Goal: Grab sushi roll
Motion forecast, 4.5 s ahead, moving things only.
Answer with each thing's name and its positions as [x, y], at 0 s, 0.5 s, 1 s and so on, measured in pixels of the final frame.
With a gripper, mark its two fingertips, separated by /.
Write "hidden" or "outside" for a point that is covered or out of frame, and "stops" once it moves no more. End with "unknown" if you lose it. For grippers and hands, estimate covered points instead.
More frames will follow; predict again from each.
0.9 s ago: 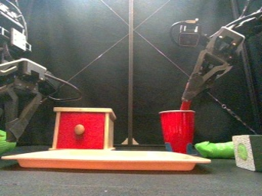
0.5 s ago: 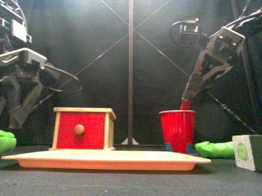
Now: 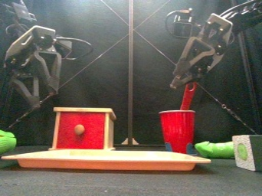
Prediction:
left gripper: [54, 94]/[37, 107] [87, 65]/[80, 83] [94, 53]/[95, 70] [95, 50]/[98, 68] [90, 50]/[94, 71] [82, 55]/[88, 76] [80, 55]/[86, 77] [80, 57]/[86, 78] [79, 59]/[84, 80] [78, 60]/[84, 81]
right gripper: [175, 74]/[173, 88] [170, 77]/[171, 92] [192, 65]/[197, 87] [214, 62]/[226, 84] [241, 88]/[252, 99] [258, 124]/[260, 129] [258, 137]/[260, 139] [260, 134]/[260, 136] [260, 139]/[260, 141] [260, 152]/[260, 154]

